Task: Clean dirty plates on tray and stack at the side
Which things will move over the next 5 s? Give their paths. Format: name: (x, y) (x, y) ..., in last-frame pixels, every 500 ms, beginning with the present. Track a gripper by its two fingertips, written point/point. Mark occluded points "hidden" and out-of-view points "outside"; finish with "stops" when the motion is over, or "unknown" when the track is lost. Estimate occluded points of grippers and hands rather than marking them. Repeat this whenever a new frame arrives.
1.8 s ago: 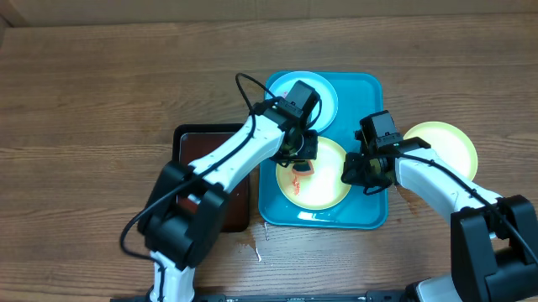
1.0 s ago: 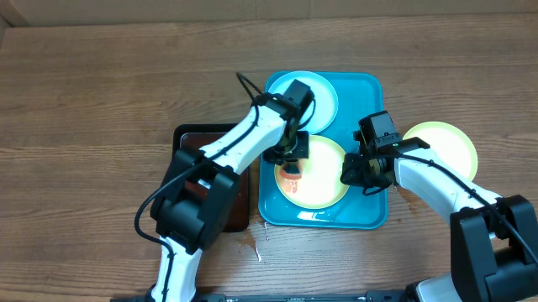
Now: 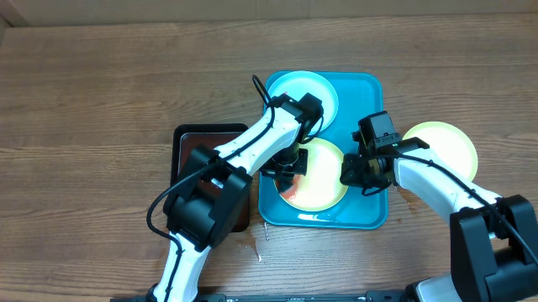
green and orange sponge: (288, 185) (290, 186) (292, 186) (280, 187) (248, 189) (216, 190) (208, 180) stops
yellow plate: (311, 174) (311, 174) (311, 174) (312, 175) (313, 176) (314, 178) (306, 166) (230, 151) (227, 155) (224, 147) (219, 150)
robot's left gripper: (279, 179)/(279, 179) (303, 162)/(303, 162) (307, 181)/(307, 181) (281, 168)/(281, 168) (205, 133)/(206, 133) (203, 175)/(204, 174) (166, 150)/(194, 136) (123, 141)/(163, 115) (116, 143)/(157, 119) stops
robot's right gripper: (348, 178)/(348, 178) (349, 178)/(349, 178) (350, 178)/(350, 178) (349, 178)/(349, 178) (349, 178)/(349, 178) (350, 180)/(350, 180) (356, 156)/(356, 156) (275, 136)/(275, 136) (266, 143)/(266, 143) (260, 143)/(260, 143) (256, 148)/(256, 148)

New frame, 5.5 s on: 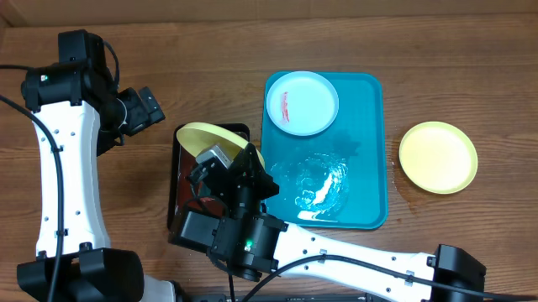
yellow plate: (219, 149) (222, 144) (224, 139) (289, 102) (450, 108) (438, 155) stops
light blue plate: (302, 102) (302, 102) (302, 102) hidden (302, 102) (302, 102) (302, 102) (302, 105) (305, 117) (309, 129) (307, 166)
robot's left gripper: (115, 143)/(157, 119) (115, 143)/(157, 119) (115, 143)/(157, 119) (115, 143)/(157, 119) (115, 143)/(156, 119) (115, 143)/(156, 119) (115, 143)/(156, 119) (115, 143)/(156, 119) (115, 143)/(156, 119) (115, 143)/(156, 119) (143, 140)/(179, 120)
robot's right gripper: (256, 148)/(256, 148) (256, 147)/(256, 147) (256, 146)/(256, 146) (335, 105)/(335, 105) (483, 141)/(483, 141) (460, 177)/(467, 187) (412, 103)/(428, 111) (331, 93)/(353, 91) (338, 112)/(338, 112) (369, 112)/(369, 112) (345, 167)/(345, 167)

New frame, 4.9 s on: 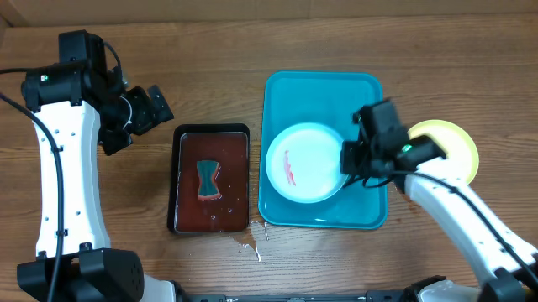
green and orange sponge: (208, 180) (208, 180) (208, 180) (206, 180) (203, 175) (201, 166) (226, 154) (259, 140) (292, 127) (295, 174) (288, 170)
light blue plate: (308, 163) (306, 179) stops
robot's left gripper: (134, 141)/(171, 116) (177, 149)/(212, 141) (200, 184)/(219, 179) (206, 193)/(206, 192) (200, 159)/(200, 159) (199, 160)/(199, 160) (198, 163)/(198, 163) (197, 150)/(198, 150) (289, 134)/(290, 134) (298, 172)/(298, 172) (282, 168)/(282, 167)
robot's right gripper: (348, 160)/(348, 160) (340, 179)/(352, 180) (345, 153)/(361, 155) (350, 155)/(371, 158) (364, 156)/(384, 163) (351, 162)/(369, 166) (341, 173)/(357, 175) (344, 177)/(344, 177) stops

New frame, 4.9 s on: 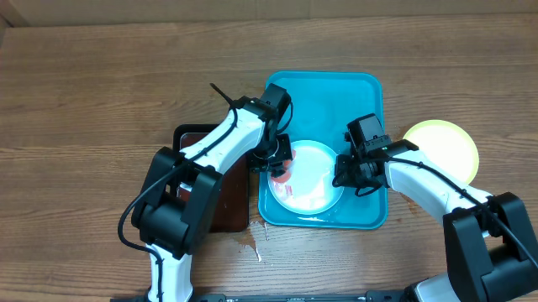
green and orange sponge: (282, 168) (314, 178) (289, 183) (286, 172) (289, 173) (287, 187) (266, 168) (222, 164) (217, 186) stops
light blue plate: (306, 177) (307, 178) (303, 177) (302, 176) (302, 176) (303, 176) (303, 176) (303, 176) (309, 181) (278, 150) (258, 143)
robot's left gripper: (278, 168)/(278, 168) (318, 181)/(318, 181) (283, 193)/(283, 193) (269, 166)/(270, 166) (316, 181)/(316, 181) (292, 192)/(292, 192) (261, 163)/(261, 163) (214, 150)/(214, 150) (201, 190)/(221, 185) (140, 156)/(180, 131) (118, 152)/(156, 122)
robot's right gripper: (343, 177)/(343, 177) (343, 178)/(344, 178) (343, 178)/(344, 178) (339, 179)/(339, 179) (340, 179)/(340, 179) (340, 179)/(340, 179) (340, 179)/(340, 179) (340, 179)/(340, 179) (345, 184)/(345, 184) (326, 136)/(326, 136) (273, 141)/(273, 141)

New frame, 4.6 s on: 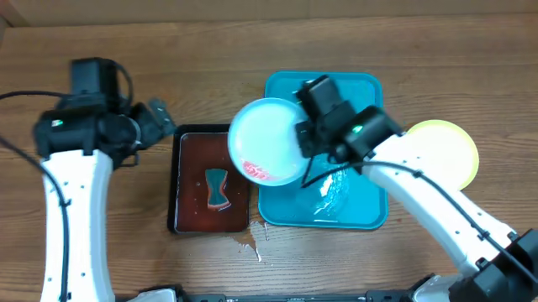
light blue plate: (270, 142) (255, 143) (240, 145) (225, 146) (224, 146) (224, 147) (224, 147) (224, 147) (224, 147) (222, 148) (227, 143)
robot's right gripper: (311, 131)/(311, 131) (272, 144)/(273, 144) (265, 144)/(265, 144) (266, 142)/(266, 142) (267, 142)/(267, 142) (263, 145)/(264, 145) (263, 145)/(264, 145) (263, 145)/(264, 145) (264, 145)/(264, 145) stops

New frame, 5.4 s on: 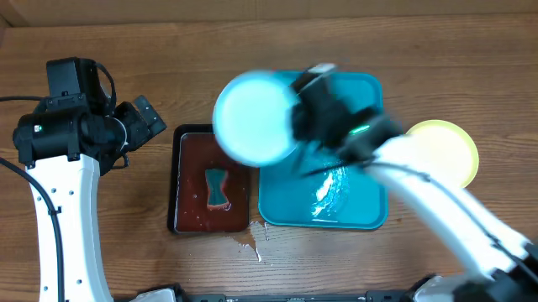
light blue plate: (256, 118) (458, 102) (438, 154) stops
robot's right gripper: (312, 112)/(312, 112) (489, 131)/(489, 131) (457, 176)/(463, 185) (445, 141)/(460, 158) (371, 146)/(393, 149) (364, 149)/(387, 150) (362, 149)/(388, 150) (361, 149)/(389, 150) (355, 148)/(394, 149) (356, 149)/(394, 151) (361, 144)/(402, 143)

